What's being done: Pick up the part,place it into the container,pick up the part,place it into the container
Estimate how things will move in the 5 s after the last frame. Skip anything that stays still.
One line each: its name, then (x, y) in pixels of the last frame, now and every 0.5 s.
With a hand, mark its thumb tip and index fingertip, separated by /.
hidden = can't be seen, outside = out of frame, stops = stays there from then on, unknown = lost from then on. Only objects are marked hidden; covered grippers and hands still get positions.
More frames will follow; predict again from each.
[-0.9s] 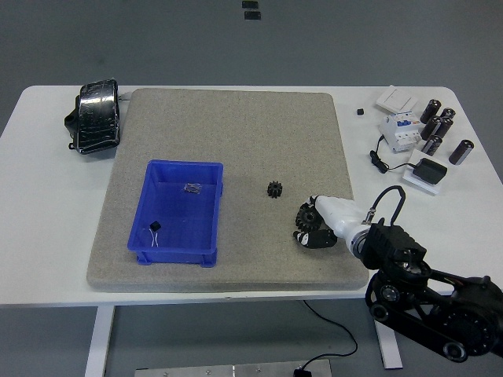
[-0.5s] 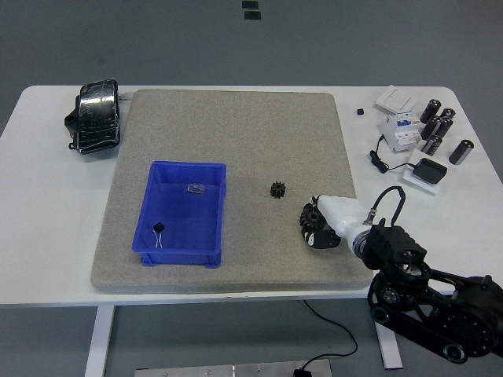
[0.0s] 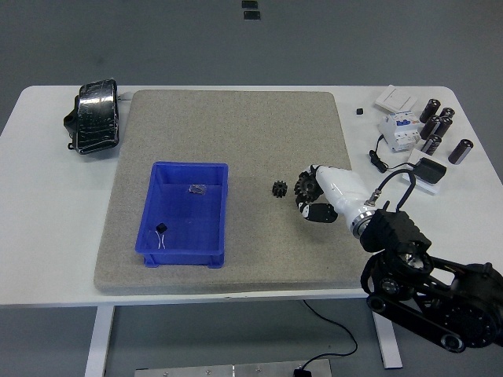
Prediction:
large black gear: (307, 188) (239, 164) (199, 189) (194, 190) (192, 198) (210, 224) (224, 242) stops
blue plastic bin: (184, 214) (184, 214) (184, 214) (184, 214) (184, 214) (190, 216) (195, 218) stops
white and black robot hand: (299, 203)/(303, 174) (233, 182)/(231, 150) (197, 206)/(187, 175) (193, 210)/(181, 178) (192, 215)/(179, 182) (203, 192)/(200, 148) (261, 162)/(265, 117) (274, 188)/(273, 151) (271, 196)/(268, 166) (276, 198)/(274, 177) (276, 198)/(274, 179)

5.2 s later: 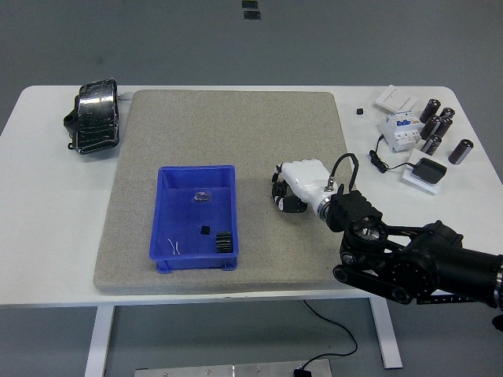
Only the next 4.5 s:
small black gear: (279, 188) (280, 177) (225, 158) (201, 191) (202, 198) (190, 216) (187, 220) stops
white and black robot hand: (277, 199)/(273, 180) (278, 186)/(276, 167) (225, 168)/(220, 145) (203, 199)/(196, 179) (211, 187)/(206, 158) (266, 136)/(270, 118) (373, 112)/(372, 120) (460, 121)/(441, 101) (492, 126)/(465, 97) (498, 129)/(470, 98)

